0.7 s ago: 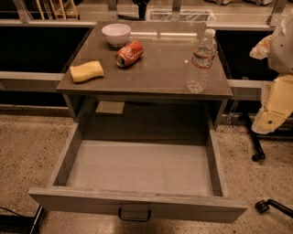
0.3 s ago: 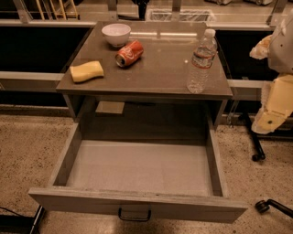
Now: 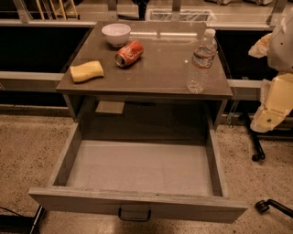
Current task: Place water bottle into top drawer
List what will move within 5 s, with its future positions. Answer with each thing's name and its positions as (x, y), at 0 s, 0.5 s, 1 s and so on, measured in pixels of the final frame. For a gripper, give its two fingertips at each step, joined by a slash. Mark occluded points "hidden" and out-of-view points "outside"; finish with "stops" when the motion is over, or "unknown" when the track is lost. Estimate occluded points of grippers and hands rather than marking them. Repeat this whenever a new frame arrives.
clear plastic water bottle: (201, 63) (201, 63) (201, 63) (201, 63) (201, 63) (198, 61) (193, 58) (188, 64) (183, 81) (179, 100) (177, 117)
robot gripper with yellow fingers: (255, 128)/(250, 53) (233, 109)/(240, 47) (218, 94)/(234, 43) (208, 82)/(229, 41) (202, 73)/(221, 42) (196, 55)/(208, 37) (192, 50)/(202, 34) (188, 55)/(198, 39) (183, 73)/(192, 57) (179, 93)/(187, 78) (177, 114)/(183, 98)

